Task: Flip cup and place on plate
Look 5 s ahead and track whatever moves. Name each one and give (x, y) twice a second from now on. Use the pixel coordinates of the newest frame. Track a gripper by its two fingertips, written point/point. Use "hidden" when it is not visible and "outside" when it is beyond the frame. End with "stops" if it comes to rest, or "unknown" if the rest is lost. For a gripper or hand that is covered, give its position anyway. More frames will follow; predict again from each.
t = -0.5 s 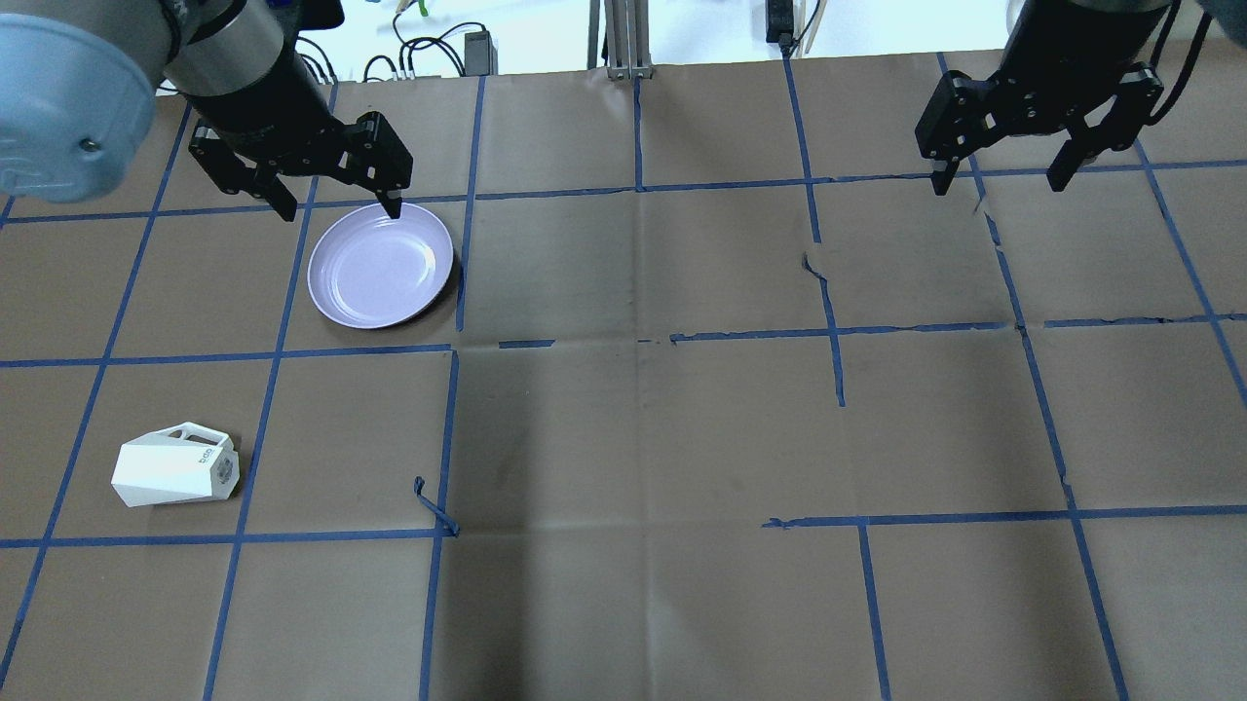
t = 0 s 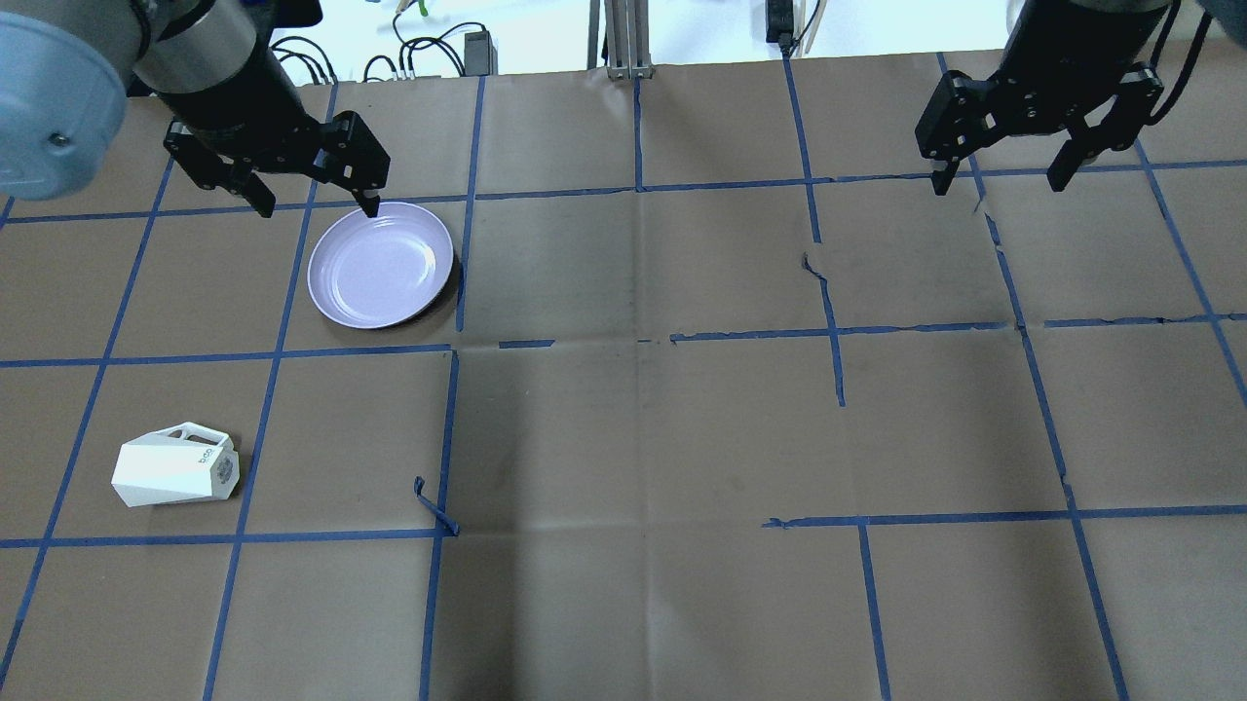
white faceted cup: (175, 465) (175, 465) (175, 465) (175, 465) (175, 465) (175, 465) (175, 465) (174, 451) (167, 390) (160, 329) (188, 288)
robot's left gripper: (298, 223)/(390, 224) (185, 226)/(274, 233) (60, 255)/(138, 268) (4, 320)/(61, 332) (35, 387)/(66, 383) (102, 448)/(107, 439) (162, 470)/(151, 462) (173, 472)/(168, 469) (140, 434)/(140, 434) (139, 341)/(140, 340) (239, 276)/(242, 276)

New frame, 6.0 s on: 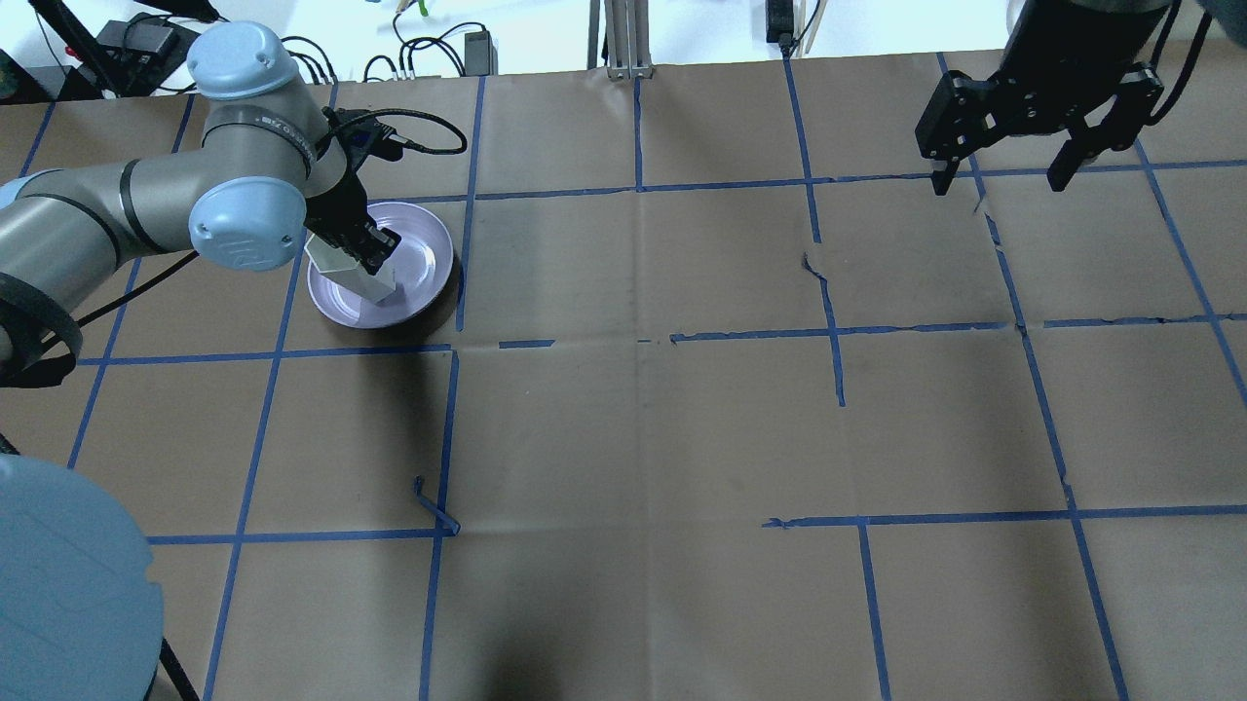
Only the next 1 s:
robot's left gripper: (390, 279)/(392, 280) (399, 280)/(412, 286) (373, 253)/(432, 270)

